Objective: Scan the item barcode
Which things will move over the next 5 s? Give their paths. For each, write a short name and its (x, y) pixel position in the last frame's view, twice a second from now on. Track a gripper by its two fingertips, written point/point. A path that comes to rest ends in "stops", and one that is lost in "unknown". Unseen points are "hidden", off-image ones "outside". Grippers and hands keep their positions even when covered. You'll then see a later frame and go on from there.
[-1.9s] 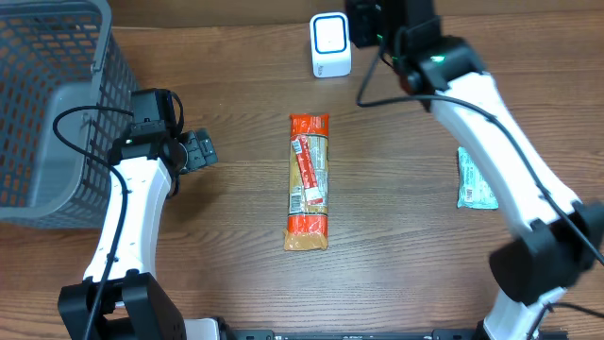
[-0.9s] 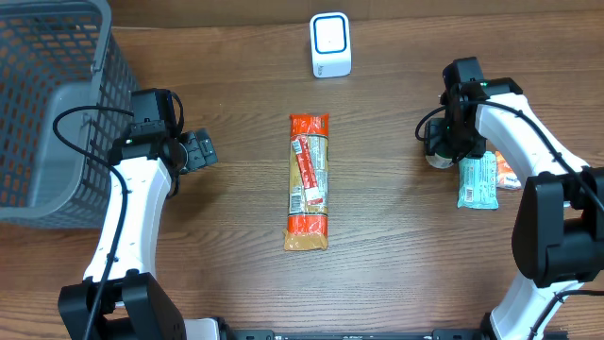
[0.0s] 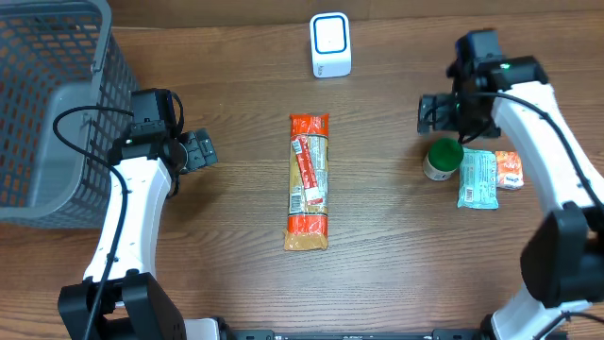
robot's right gripper: (422, 131)/(469, 133) (372, 133)/(389, 133) (313, 187)/(329, 183) (311, 193)/(326, 189) (311, 191)/(324, 189) (307, 196)/(317, 194) (311, 196)/(323, 193) (309, 196)/(325, 192) (306, 192)/(321, 189) (305, 191)/(323, 189) (311, 191)/(322, 190)

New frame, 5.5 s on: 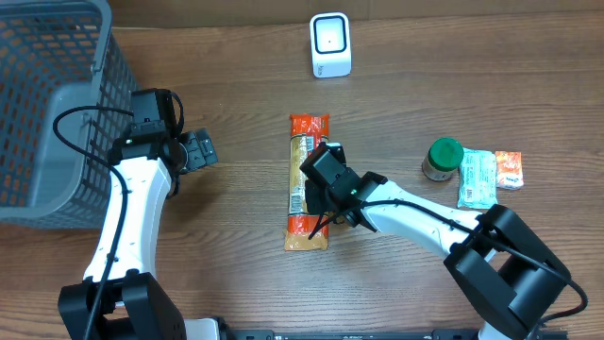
thin red stick packet: (313, 171) (317, 183) (318, 194) (317, 197) (311, 165) (344, 97) (328, 35) (332, 38) (337, 40) (346, 41) (350, 41)
robot's right gripper: (319, 193)/(320, 193) (335, 191)/(336, 191) (353, 222)/(353, 222) (351, 217)/(351, 217) (342, 193)/(342, 193) (373, 136)/(373, 136) (363, 69)/(363, 69) (362, 62)/(362, 62) (363, 57)/(363, 57) (371, 58)/(371, 58) (371, 61)/(371, 61)

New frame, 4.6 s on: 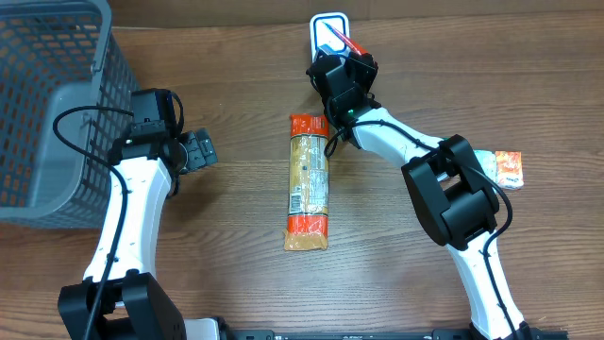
green-lidded jar: (443, 159) (443, 159) (443, 159) (443, 159) (443, 159) hidden hidden (450, 157) (459, 157) hidden (459, 157)
thin red stick packet: (347, 42) (350, 41) (359, 39) (406, 149) (405, 175) (404, 180) (411, 183) (426, 184) (437, 184) stops
robot's right gripper: (371, 58)/(371, 58) (371, 57)/(371, 57) (385, 73)/(385, 73) (408, 158)/(408, 158) (407, 193)/(411, 192) (398, 180)/(398, 180) (389, 174)/(391, 173) (418, 175)/(418, 175) (421, 177)/(422, 177) (340, 157)/(364, 156) (325, 174)/(350, 172)

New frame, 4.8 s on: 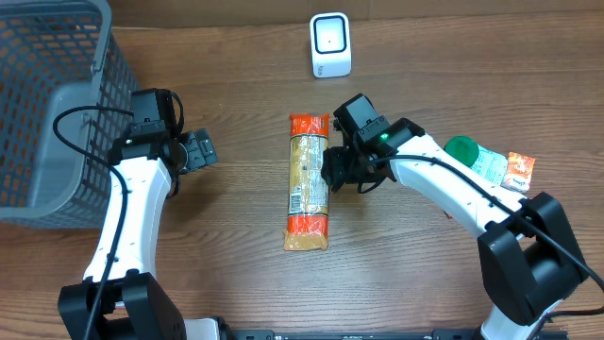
spaghetti pack with orange ends: (308, 182) (308, 182) (308, 182) (311, 182) (319, 183) (324, 183) (326, 183) (326, 182) (325, 181) (325, 190) (339, 204)
robot's left gripper: (158, 167)/(202, 151) (202, 157)/(229, 143) (279, 164)/(279, 164) (291, 175)/(291, 175) (305, 178)/(305, 178) (305, 169)/(305, 169) (303, 177)/(303, 177) (308, 177)/(308, 177) (307, 177)/(307, 177) (297, 182)/(297, 182) (232, 151)/(232, 151)
robot's right gripper: (325, 175)/(350, 173) (326, 175)/(351, 173) (344, 165)/(368, 166) (340, 162)/(363, 164) (339, 171)/(362, 174) (337, 170)/(362, 173) (335, 169)/(358, 172) (322, 174)/(344, 178) (315, 173)/(328, 176) (322, 182)/(325, 182) (336, 195)/(339, 194)

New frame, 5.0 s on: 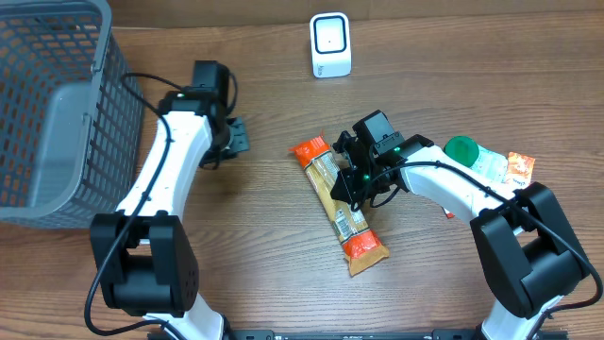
spaghetti pack with orange ends: (339, 204) (344, 196) (344, 163) (352, 92) (351, 17) (318, 8) (311, 6) (308, 14) (311, 18) (350, 39) (391, 96)
robot's left gripper: (232, 151)/(232, 151) (180, 155)/(202, 148) (169, 158)/(213, 145) stops
robot's right gripper: (336, 195)/(339, 194) (340, 193)/(344, 191) (337, 161)/(341, 158) (360, 79)/(364, 74) (345, 17)/(348, 11) (313, 5)/(315, 0) (305, 4)/(307, 0) (305, 17)/(307, 13) (309, 16)/(311, 13) (322, 15)/(326, 12) (402, 97)/(407, 96)

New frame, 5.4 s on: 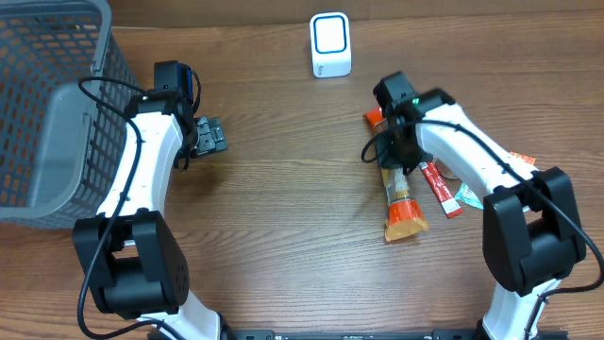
spaghetti pack with orange ends: (394, 174) (413, 165) (426, 161) stops
small orange packet: (519, 172) (519, 172) (529, 177) hidden hidden hidden hidden hidden hidden hidden (530, 178)
robot's right gripper: (394, 162)/(398, 162) (416, 154)/(420, 153) (423, 153)/(428, 152) (405, 157)/(435, 157) (394, 138)/(439, 135) (394, 135)/(440, 133) (394, 136)/(440, 133) (394, 135)/(440, 133) (399, 117)/(449, 115) (427, 92)/(487, 91) (530, 141)/outside

